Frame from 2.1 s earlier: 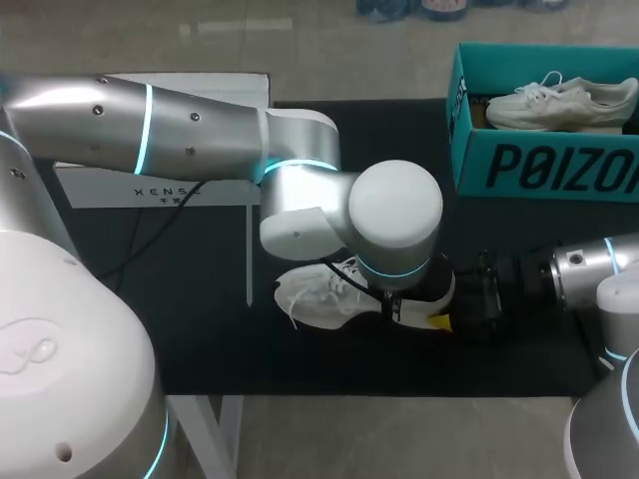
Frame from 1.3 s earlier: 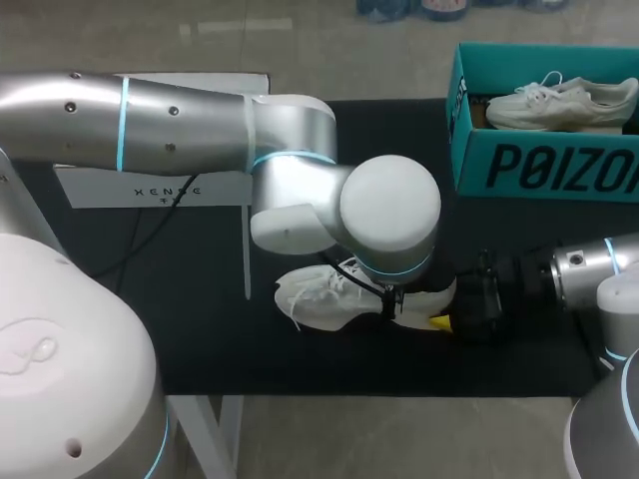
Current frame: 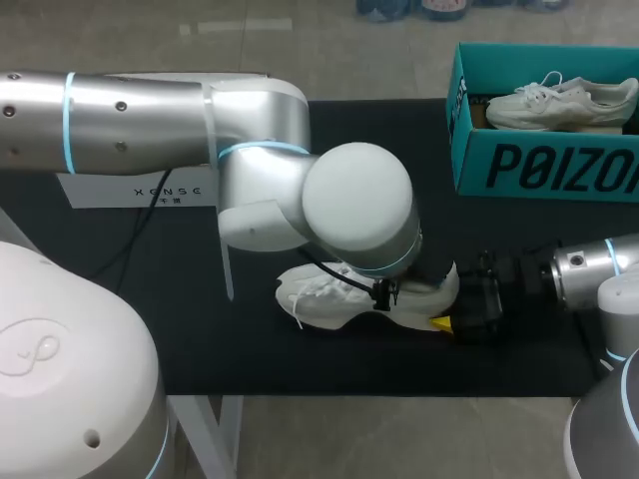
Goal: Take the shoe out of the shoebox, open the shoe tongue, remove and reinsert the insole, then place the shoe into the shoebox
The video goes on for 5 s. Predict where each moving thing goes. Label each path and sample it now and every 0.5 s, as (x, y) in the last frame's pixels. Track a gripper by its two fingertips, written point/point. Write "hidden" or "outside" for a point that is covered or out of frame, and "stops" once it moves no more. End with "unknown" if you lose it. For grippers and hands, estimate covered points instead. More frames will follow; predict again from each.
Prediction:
blue and black insole: (379, 285) (397, 284) (429, 283) (467, 267) (474, 184) (439, 169) (408, 158) (370, 119) (362, 108) (362, 104) (361, 101)
robot's left gripper: (396, 268)/(396, 269) (419, 282)/(419, 283) (448, 280)/(448, 280) (491, 261)/(491, 262) (479, 170)/(479, 171) (445, 156)/(445, 156) (397, 126)/(397, 127) (339, 82)/(339, 82) (349, 68)/(349, 68) (341, 67)/(341, 67) (341, 67)/(341, 67)
robot's right gripper: (430, 323)/(426, 285) (430, 323)/(427, 285) (430, 323)/(427, 285) (430, 323)/(427, 285) (430, 323)/(427, 285) (430, 323)/(427, 285) (430, 323)/(427, 285) (430, 323)/(427, 285) (430, 323)/(427, 285) (430, 326)/(427, 284) (462, 320)/(459, 276)

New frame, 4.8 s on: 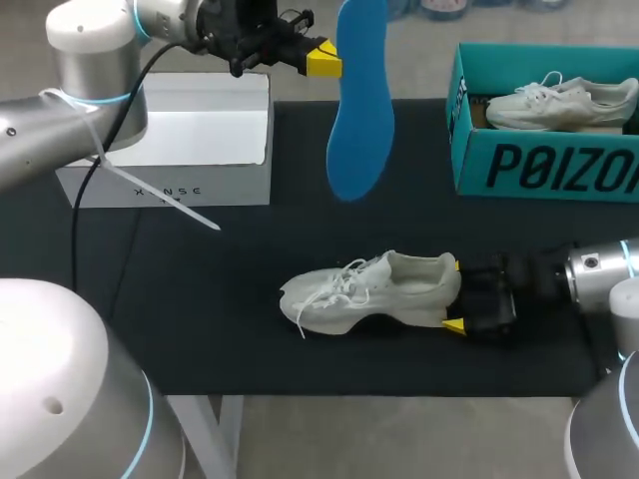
blue and black insole: (361, 102) (360, 100) (360, 100) (360, 100) (360, 99) (360, 99) (349, 98) (340, 94) stops
robot's left gripper: (341, 67)/(341, 68) (341, 67)/(340, 67) (341, 67)/(340, 67) (341, 67)/(340, 67) (341, 67)/(341, 67) (341, 67)/(340, 67) (324, 56)/(324, 57) (319, 54)/(318, 54) stops
robot's right gripper: (443, 324)/(441, 281) (483, 300)/(476, 255) (491, 276)/(480, 230) (485, 283)/(475, 235) (489, 282)/(479, 234) (488, 278)/(478, 230) (488, 277)/(478, 230) (488, 278)/(478, 230) (482, 277)/(473, 229) (441, 269)/(437, 224) (427, 279)/(425, 237)

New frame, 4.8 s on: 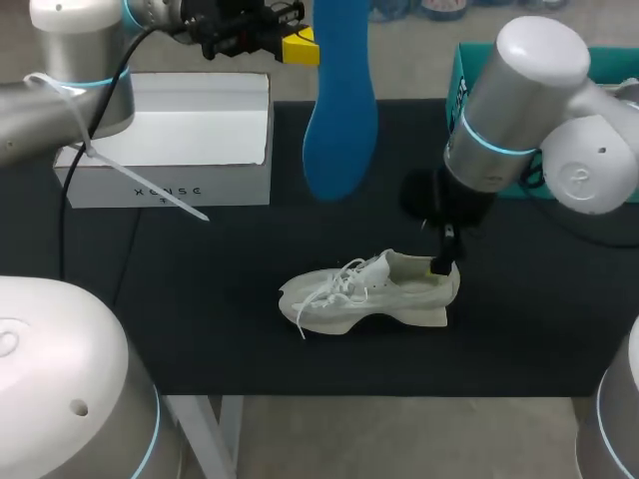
white sneaker: (370, 294) (372, 294) (373, 294) (388, 288) (411, 279) (416, 261) (420, 247) (425, 249) (426, 251) (417, 258) (414, 271)
robot's right gripper: (432, 275)/(429, 232) (421, 284)/(418, 244) (413, 276)/(413, 267) (434, 259)/(434, 257) (453, 248)/(453, 246) (458, 237)/(459, 235) (466, 240)/(468, 239) (465, 252)/(467, 252) (463, 278)/(466, 278) (445, 287)/(448, 288) (439, 297)/(443, 298)

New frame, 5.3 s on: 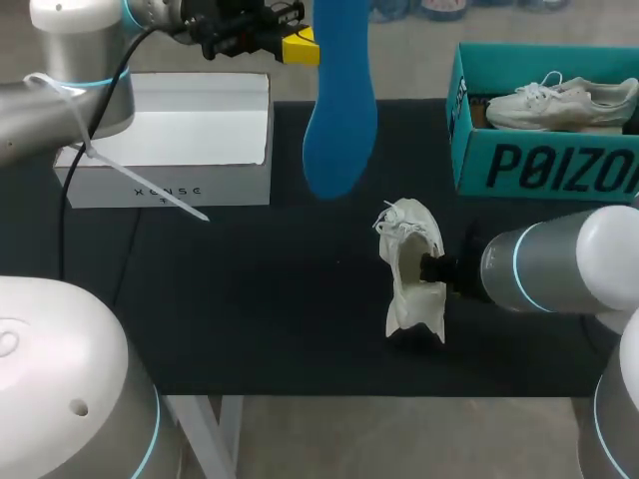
robot's right gripper: (425, 279)/(448, 287) (429, 262)/(475, 278) (444, 226)/(482, 258) (439, 215)/(465, 259) (442, 195)/(458, 246) (439, 176)/(439, 233) (460, 190)/(462, 242) (469, 193)/(475, 247) (464, 183)/(466, 244) (469, 186)/(466, 248) (471, 182)/(469, 245)

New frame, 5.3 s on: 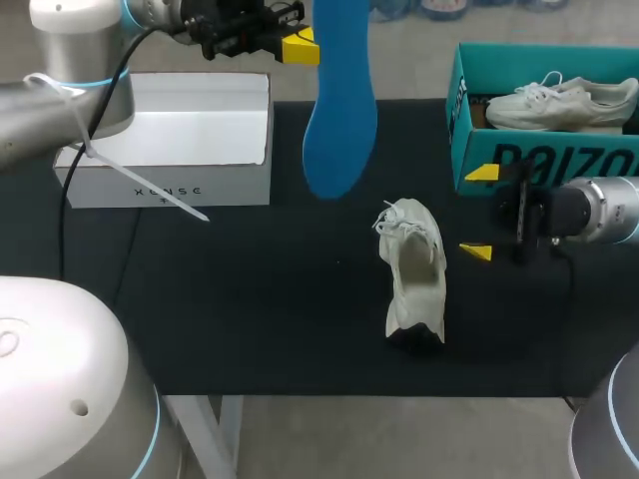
blue and black insole: (340, 94) (340, 94) (340, 94) (340, 94) (340, 94) (345, 108) (357, 145) (369, 182) (383, 200) (386, 201) (393, 208)
robot's left gripper: (319, 55)/(318, 55) (319, 55)/(318, 55) (319, 55)/(318, 55) (319, 55)/(318, 55) (319, 55)/(318, 55) (319, 55)/(318, 55) (319, 55)/(318, 55) (335, 137)/(334, 137) (369, 181)/(368, 182) stops
robot's right gripper: (471, 181)/(466, 242) (476, 178)/(469, 239) (452, 191)/(449, 245) (445, 202)/(444, 253) (421, 176)/(423, 226) (418, 168)/(421, 218) stops

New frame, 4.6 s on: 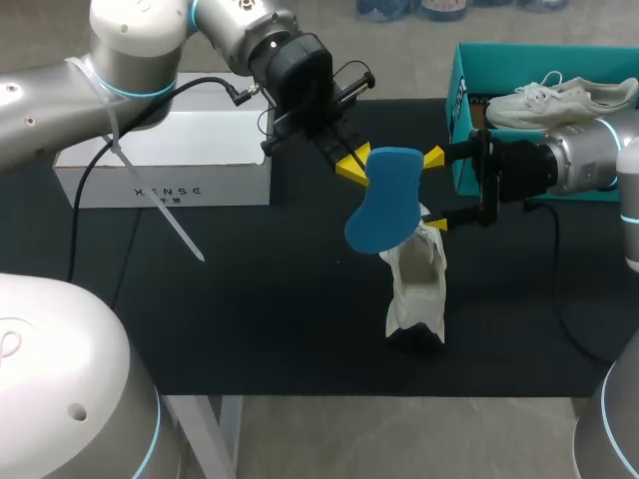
blue and black insole: (386, 201) (394, 210) (416, 223) (438, 236) (437, 236) (434, 234) (439, 235) (435, 233) (438, 229) (444, 230) (446, 231)
robot's left gripper: (369, 180)/(369, 180) (378, 191)/(377, 191) (431, 217)/(430, 217) (441, 238)/(441, 239) (436, 225)/(436, 225) (438, 236)/(437, 237) (444, 241)/(444, 241) (438, 236)/(438, 236) (441, 232)/(441, 232) (445, 233)/(445, 233) (452, 236)/(440, 241)
robot's right gripper: (418, 168)/(421, 218) (418, 168)/(421, 218) (418, 168)/(421, 218) (418, 168)/(421, 218) (418, 168)/(421, 218) (418, 168)/(421, 218) (418, 168)/(421, 218) (418, 168)/(421, 218) (419, 172)/(421, 215) (420, 191)/(420, 197) (420, 193)/(420, 195)

